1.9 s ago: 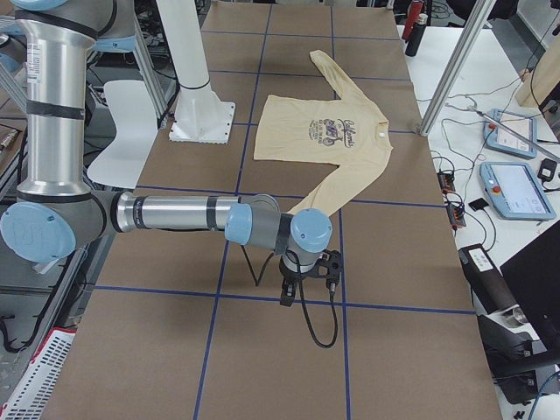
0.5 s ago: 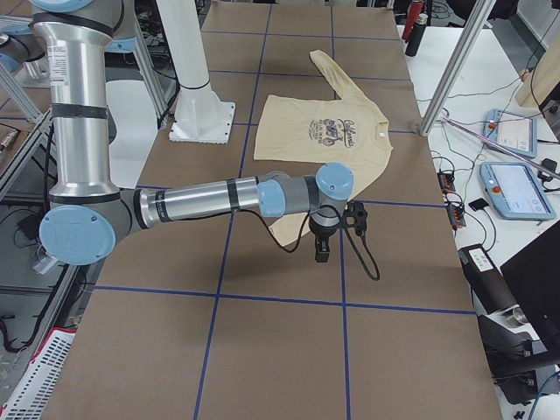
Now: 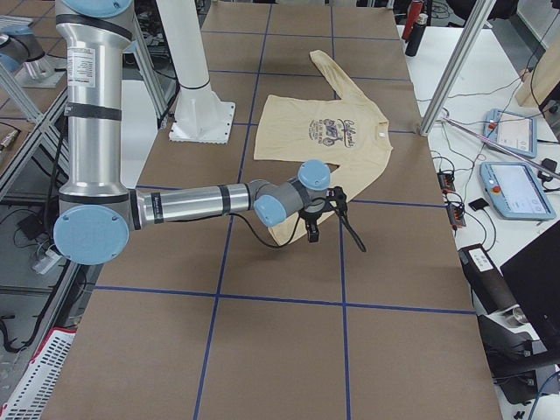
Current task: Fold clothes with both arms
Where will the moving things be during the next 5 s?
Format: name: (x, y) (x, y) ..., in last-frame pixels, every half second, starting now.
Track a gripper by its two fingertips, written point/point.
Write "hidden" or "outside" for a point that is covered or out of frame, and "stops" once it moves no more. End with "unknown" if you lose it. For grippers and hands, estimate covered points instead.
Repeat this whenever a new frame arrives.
yellow long-sleeve shirt: (331, 140) (331, 140) (331, 140) (331, 140) (331, 140) (331, 139) (332, 138) (332, 133) (330, 130) (329, 127) (328, 125)
robot's right gripper: (306, 214)/(310, 238) (289, 211)/(292, 234) (284, 221)/(287, 243) (282, 228)/(285, 248) (283, 235)/(284, 241) (286, 230)/(286, 230) (296, 202)/(296, 202) (323, 143)/(323, 144) (351, 80)/(351, 81) (355, 68)/(355, 68) (351, 76)/(351, 76)

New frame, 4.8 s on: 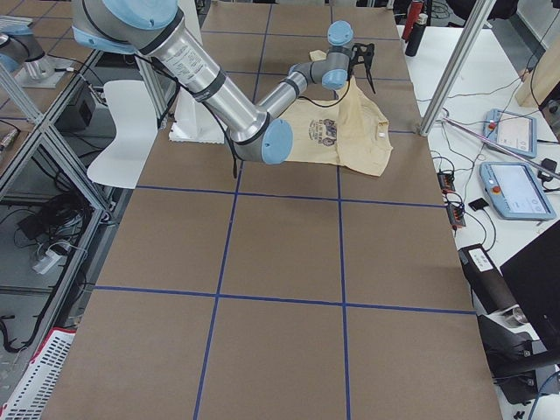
robot's left gripper: outside/(326, 3) outside/(326, 3) outside/(326, 4) outside/(326, 4) (331, 3)/(329, 8) (328, 24)/(328, 29) (325, 37)/(325, 44) (321, 44)/(321, 52) (320, 46)/(319, 53) (318, 49)/(318, 55) (318, 51)/(318, 54)
robot's right gripper: (351, 74)/(351, 74) (354, 76)/(353, 76) (353, 74)/(352, 78) (354, 64)/(350, 83) (350, 72)/(346, 90) (341, 97)/(341, 114) (335, 124)/(338, 141) (331, 135)/(336, 151) stops

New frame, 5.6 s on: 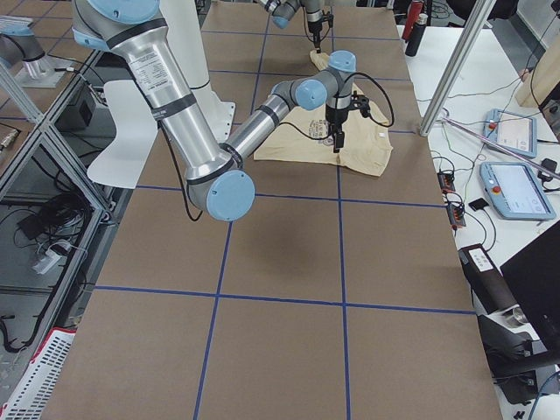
robot's left gripper: (318, 53)/(318, 53) (317, 52)/(317, 52) (324, 40)/(324, 40) (336, 22)/(336, 22) (343, 23)/(343, 22) (333, 45)/(333, 45) (322, 69)/(322, 69) (328, 91)/(328, 91) (326, 117)/(326, 117) (317, 133)/(317, 133) (313, 133)/(317, 132)
robot's right gripper: (331, 136)/(336, 152) (330, 137)/(335, 153) (325, 145)/(330, 162) (306, 165)/(311, 182) (291, 177)/(294, 196) stops

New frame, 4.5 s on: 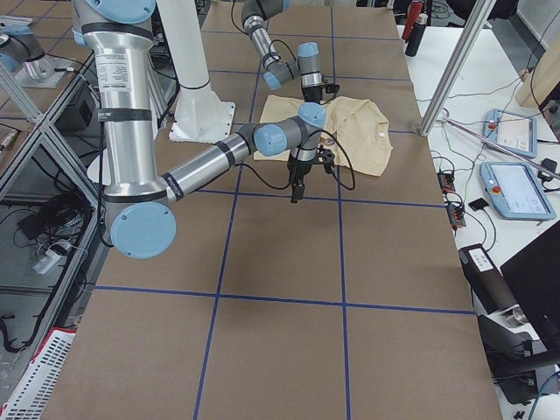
robot's left gripper: (317, 133)/(318, 133) (313, 133)/(317, 132) (314, 121)/(322, 118) (309, 94)/(316, 94) (304, 75)/(309, 75) (303, 72)/(308, 72) (303, 71)/(308, 71) (302, 70)/(308, 70) (302, 69)/(308, 69) (302, 69)/(307, 68) (296, 73)/(301, 74)
robot's right gripper: (291, 183)/(293, 202) (291, 181)/(293, 200) (295, 168)/(298, 187) (289, 145)/(289, 164) (270, 135)/(268, 154) (268, 139)/(266, 156) (267, 146)/(265, 161) (266, 147)/(264, 160) (264, 153)/(264, 155) (263, 153)/(263, 153) (263, 147)/(263, 147)

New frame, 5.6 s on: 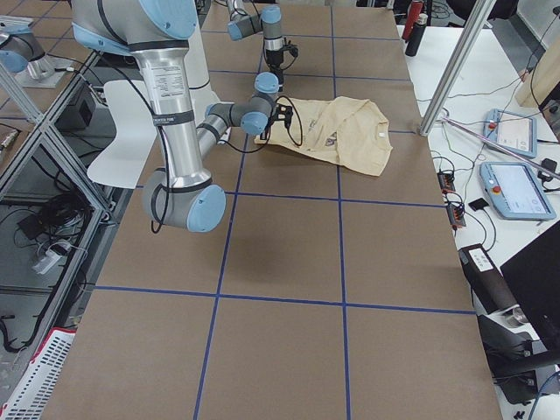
yellow long-sleeve shirt: (327, 131) (328, 131) (329, 131) (329, 131) (329, 131) (325, 132) (319, 132) (314, 133) (319, 133) (330, 133) (338, 135)
robot's left gripper: (276, 85)/(280, 92) (272, 87)/(276, 95) (273, 90)/(277, 98) (269, 94)/(272, 101) (269, 96)/(271, 102) (271, 97)/(271, 97) (267, 87)/(267, 88) (256, 86)/(256, 86) (260, 83)/(260, 83) (298, 67)/(298, 68) (335, 75)/(335, 75)
robot's right gripper: (264, 138)/(264, 138) (266, 137)/(266, 137) (268, 136)/(268, 136) (269, 136)/(269, 136) (270, 136)/(270, 136) (270, 136)/(270, 136) (265, 140)/(265, 140) (249, 144)/(249, 144) (260, 142)/(260, 142) (303, 136)/(303, 136) (350, 143)/(350, 143)

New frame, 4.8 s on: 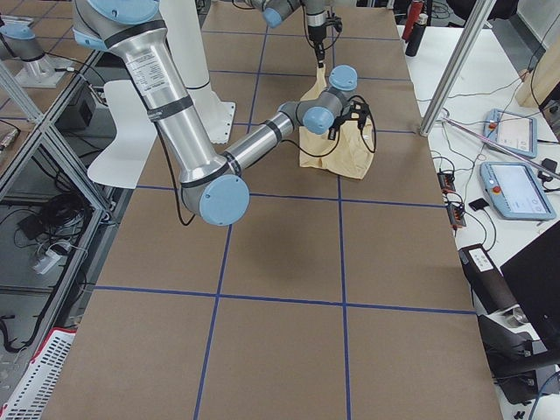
robot's left gripper: (320, 68)/(320, 68) (342, 84)/(342, 84) (349, 92)/(349, 92) (354, 97)/(354, 98) (354, 98)/(355, 98) (354, 97)/(356, 99) (354, 87)/(358, 94) (349, 78)/(353, 85) (347, 73)/(351, 80) stops
robot's right gripper: (332, 137)/(332, 137) (357, 151)/(357, 151) (355, 159)/(355, 159) (354, 161)/(354, 161) (354, 162)/(354, 162) (355, 161)/(355, 161) (356, 149)/(354, 163) (335, 141)/(331, 159) (314, 147)/(310, 164) (308, 152)/(305, 168) (307, 158)/(306, 165)

